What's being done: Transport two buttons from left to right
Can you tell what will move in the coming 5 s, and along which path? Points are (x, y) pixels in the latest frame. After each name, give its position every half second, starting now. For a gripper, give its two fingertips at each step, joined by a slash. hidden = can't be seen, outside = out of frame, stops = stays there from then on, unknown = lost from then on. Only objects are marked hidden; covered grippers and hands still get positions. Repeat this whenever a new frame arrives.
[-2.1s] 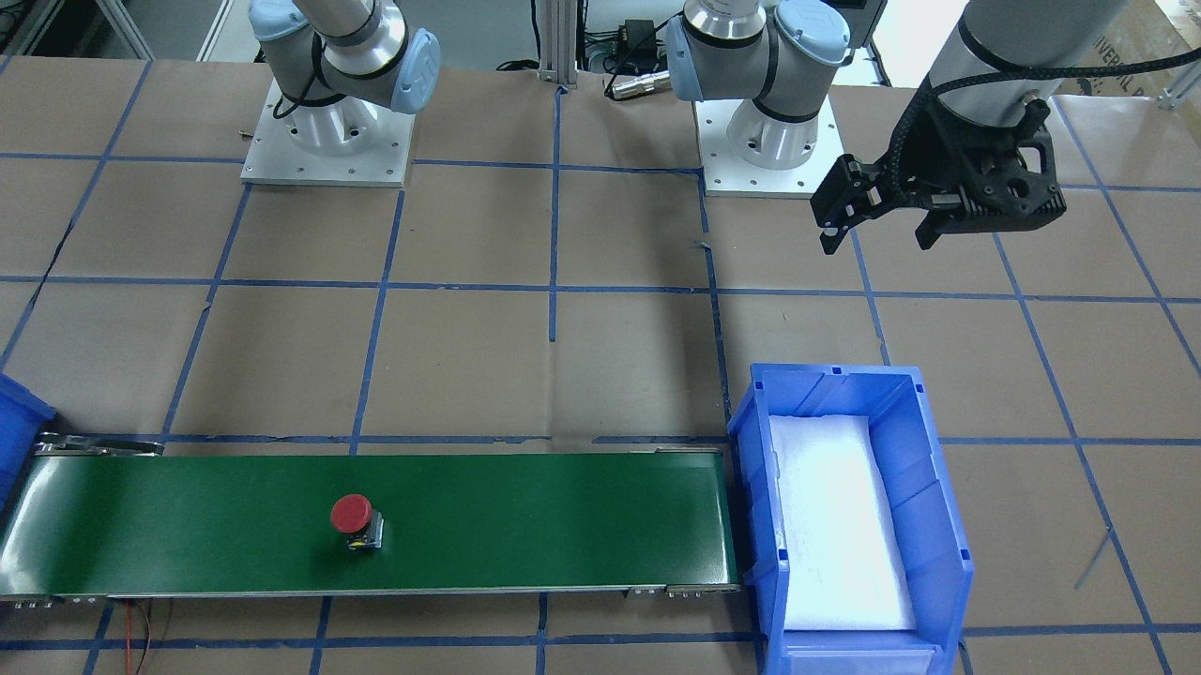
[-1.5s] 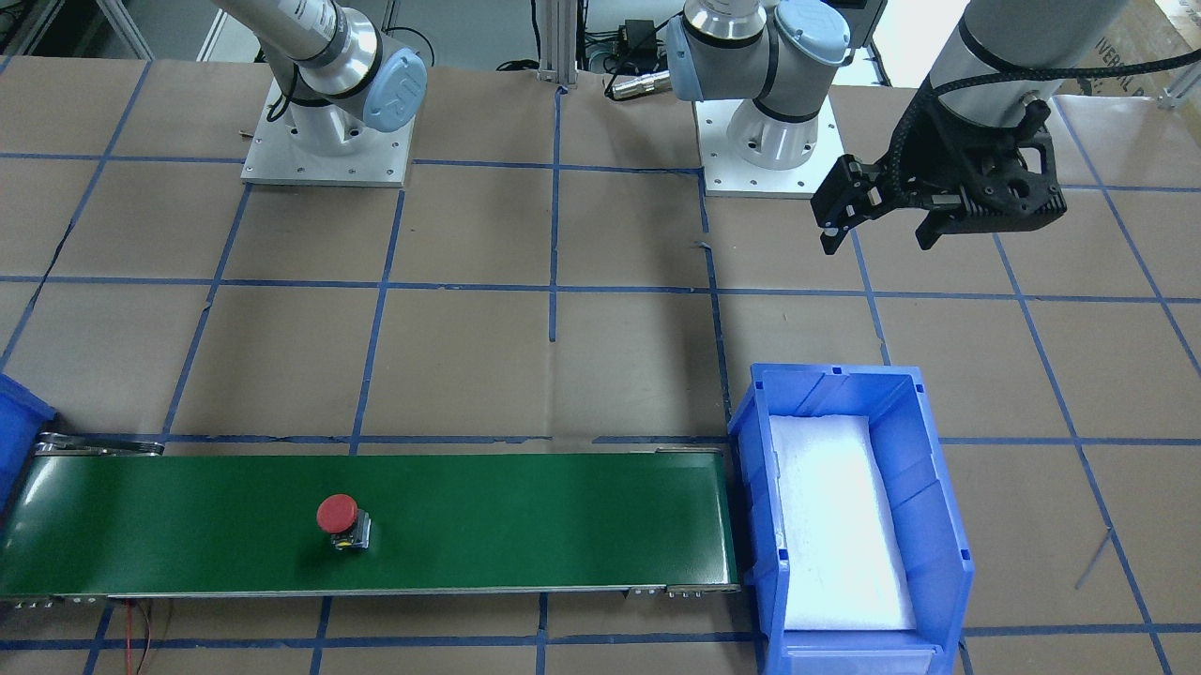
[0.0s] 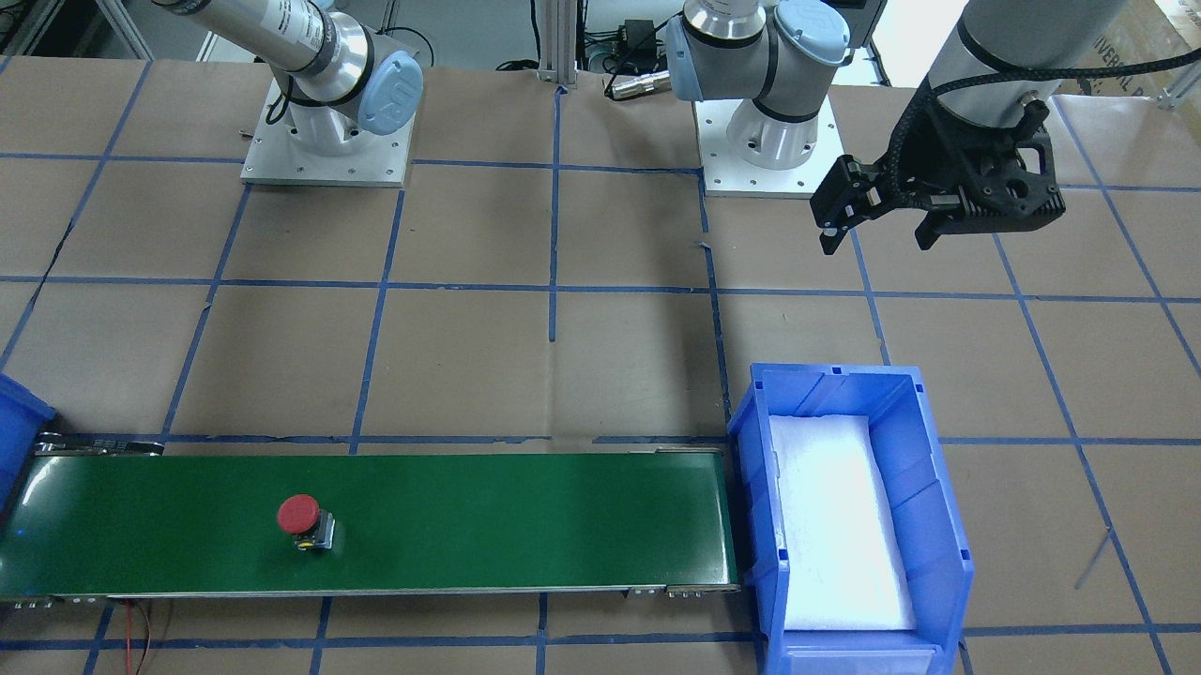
red push button: (304, 521) (293, 521) (283, 521) (273, 522) (263, 522) (253, 523) (241, 523) (228, 523) (216, 523) (205, 523) (193, 523)
robot's right gripper: outside outside outside (101, 465)/(72, 555) (173, 470)/(148, 555) stops

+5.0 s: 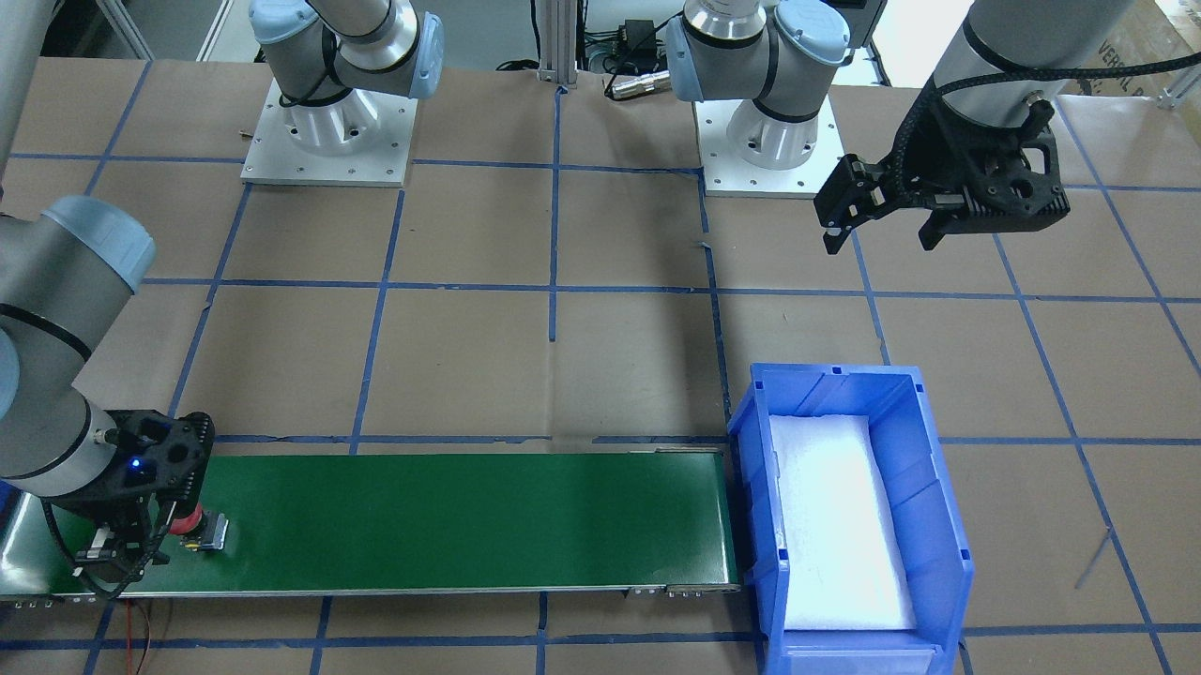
red push button: (193, 523) (183, 523) (172, 520) (163, 518) hidden hidden hidden hidden hidden hidden hidden
robot's right gripper: (180, 474)/(156, 558) (183, 476)/(159, 557) (175, 496)/(162, 539) (152, 502)/(141, 534) outside outside outside outside outside outside outside

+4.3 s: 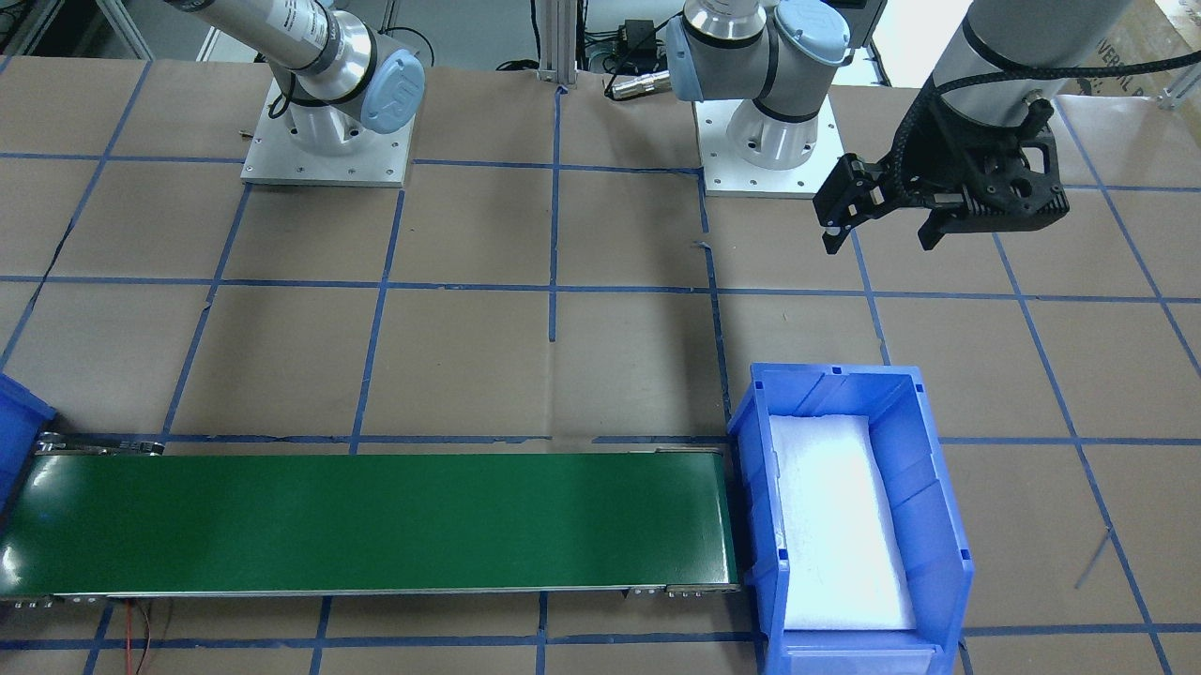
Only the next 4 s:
robot's right gripper: outside outside outside outside (41, 212)/outside (214, 258)/(104, 281) (299, 303)/(195, 302) (309, 312)/(206, 308) (309, 311)/(207, 308)

